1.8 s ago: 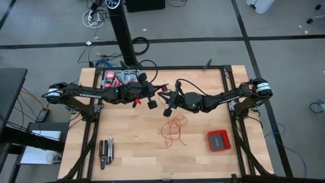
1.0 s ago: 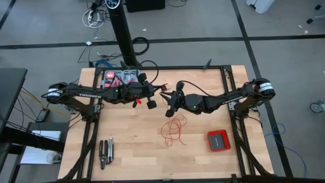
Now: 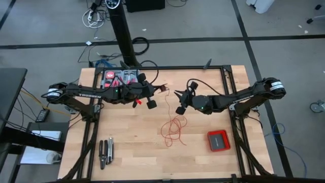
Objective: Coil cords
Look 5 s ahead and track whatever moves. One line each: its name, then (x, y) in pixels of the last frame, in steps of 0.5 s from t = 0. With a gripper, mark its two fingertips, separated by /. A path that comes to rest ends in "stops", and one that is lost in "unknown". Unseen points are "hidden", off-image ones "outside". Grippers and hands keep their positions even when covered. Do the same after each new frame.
small dark wire spool: (163, 88) (166, 84) (162, 82) (162, 82) (162, 83) (162, 83) (162, 82) (161, 82) (161, 81) stops
robot's left gripper: (160, 87)/(160, 87) (162, 84)/(162, 84) (159, 81)/(159, 81) (159, 82)/(159, 82) (159, 82)/(159, 82) (160, 82)/(160, 82) (159, 81)/(159, 81) stops
robot's right gripper: (175, 92)/(175, 91) (175, 93)/(175, 92) (175, 92)/(176, 91) (172, 93)/(173, 91) (171, 93)/(172, 91) (171, 89)/(172, 86) (168, 92)/(169, 89) (168, 91)/(168, 91) (170, 89)/(170, 89) (166, 92)/(166, 92) (156, 97)/(156, 97)

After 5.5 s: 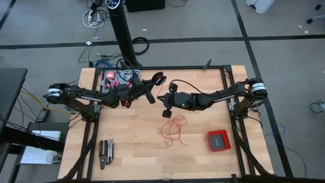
small dark wire spool: (159, 79) (159, 78) (158, 76) (160, 77) (162, 78) (165, 85) (166, 94) stops
robot's left gripper: (158, 79)/(158, 79) (157, 77)/(157, 77) (157, 76)/(157, 76) (159, 77)/(159, 77) (160, 78)/(160, 78) (164, 84)/(164, 84) (165, 92)/(165, 92) (165, 93)/(165, 93) (165, 93)/(165, 93) (165, 93)/(165, 93) (165, 90)/(165, 94)
robot's right gripper: (158, 98)/(158, 98) (159, 105)/(159, 103) (164, 109)/(164, 105) (171, 104)/(171, 101) (173, 100)/(173, 96) (175, 95)/(176, 92) (175, 93)/(175, 90) (172, 94)/(172, 91) (168, 96)/(169, 92) (168, 92)/(168, 91) (169, 91)/(169, 91)

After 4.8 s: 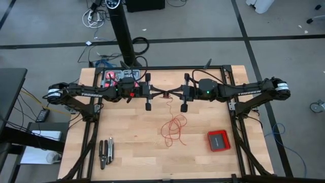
small dark wire spool: (166, 95) (167, 94) (167, 91) (167, 89) (168, 88) (168, 87) (169, 86) (169, 87) (169, 88) (169, 90) (169, 92)
robot's left gripper: (165, 92)/(165, 93) (164, 88)/(164, 94) (163, 93)/(163, 98) (166, 97)/(166, 102) (167, 97)/(167, 102) (168, 96)/(168, 101) (170, 95)/(171, 100) (171, 96)/(172, 101) (171, 98)/(172, 100) (168, 95)/(168, 95) (162, 90)/(162, 90)
robot's right gripper: (168, 91)/(168, 91) (169, 90)/(169, 90) (170, 88)/(170, 88) (170, 86)/(170, 86) (172, 86)/(172, 86) (172, 84)/(172, 84) (173, 84)/(173, 84) (173, 84)/(173, 84) (173, 85)/(173, 85) (173, 86)/(173, 86) (172, 92)/(172, 91)

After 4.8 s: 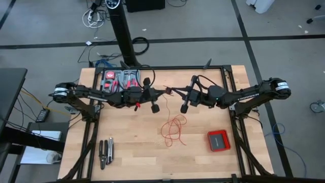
small dark wire spool: (169, 91) (170, 95) (171, 89) (172, 85) (172, 84) (173, 83) stops
robot's left gripper: (166, 91)/(166, 91) (161, 90)/(161, 90) (165, 91)/(165, 91) (175, 91)/(175, 91) (177, 92)/(178, 94) (178, 94)/(179, 98) (174, 95)/(175, 99) (173, 95)/(174, 99) (173, 96)/(174, 100) (172, 97)/(173, 100) (173, 99)/(173, 99)
robot's right gripper: (172, 89)/(172, 89) (172, 92)/(172, 92) (174, 84)/(174, 84) (175, 83)/(175, 83) (175, 82)/(175, 82) stops

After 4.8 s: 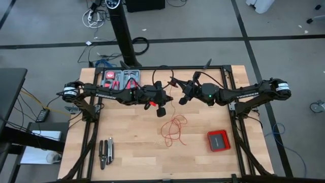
robot's left gripper: (173, 98)/(173, 99) (175, 98)/(175, 98) (176, 98)/(176, 98) (178, 96)/(178, 96) (178, 95)/(178, 95) (180, 96)/(180, 96) (176, 94)/(176, 94) (173, 94)/(173, 94) (173, 88)/(173, 88) stops

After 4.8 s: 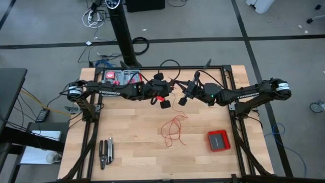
robot's left gripper: (173, 88)/(173, 88) (173, 89)/(173, 90) (172, 88)/(173, 92) (166, 90)/(166, 94) (167, 92)/(167, 96) (168, 94)/(168, 98) (176, 97)/(176, 100) (177, 98)/(176, 102) (174, 98)/(174, 101) stops

